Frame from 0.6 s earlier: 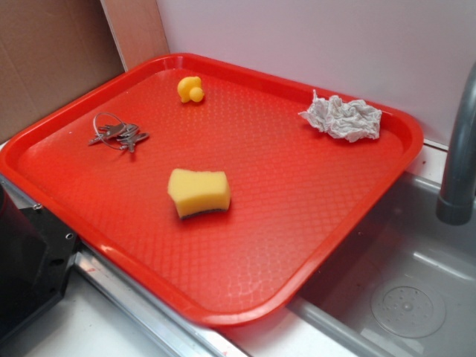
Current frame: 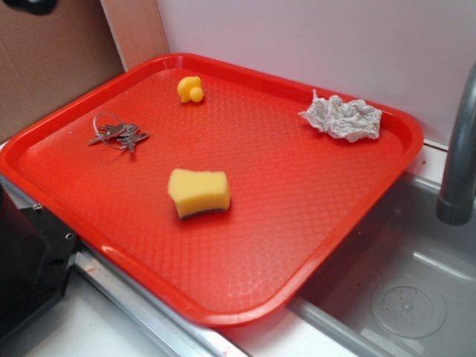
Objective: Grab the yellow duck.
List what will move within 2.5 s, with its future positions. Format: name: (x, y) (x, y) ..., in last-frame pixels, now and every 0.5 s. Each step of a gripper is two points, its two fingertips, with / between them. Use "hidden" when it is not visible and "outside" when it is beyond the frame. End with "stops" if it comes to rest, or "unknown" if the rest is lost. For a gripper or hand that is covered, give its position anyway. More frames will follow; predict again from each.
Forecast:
robot's right gripper: outside/(43, 6) (60, 34)/(111, 37) (112, 67)/(156, 69) (153, 78)/(193, 80) (179, 92)/(212, 96) (185, 93)/(204, 95)

